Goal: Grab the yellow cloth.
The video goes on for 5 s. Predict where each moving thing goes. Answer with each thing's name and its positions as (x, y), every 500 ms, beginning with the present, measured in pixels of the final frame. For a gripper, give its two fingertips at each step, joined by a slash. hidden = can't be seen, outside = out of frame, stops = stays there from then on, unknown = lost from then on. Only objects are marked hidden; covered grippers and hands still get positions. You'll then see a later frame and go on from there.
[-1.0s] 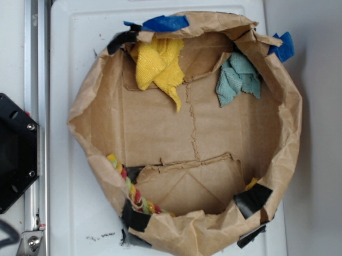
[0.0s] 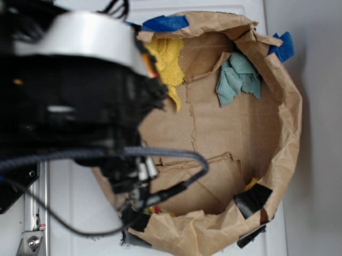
robot's right gripper: (111, 95)/(133, 168) (124, 109)/(166, 167) (129, 110)/(174, 160) (136, 123)/(187, 148) (144, 110)/(190, 129) (144, 96)/(190, 113) (139, 72)/(186, 87) (138, 70)/(183, 84) (144, 70)/(187, 85) (151, 73)/(184, 84) (155, 80)/(169, 84)

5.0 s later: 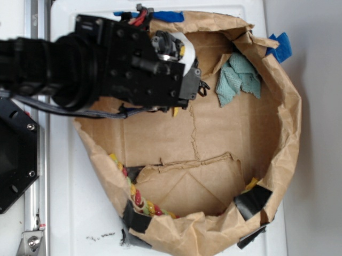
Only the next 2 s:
yellow cloth: (161, 69) (172, 78) (183, 88) (192, 105) (200, 128)
robot's right gripper: (155, 80)/(169, 84) (160, 92)/(173, 98) (172, 96)/(185, 102) (180, 124)/(189, 136) (181, 129)/(187, 145)

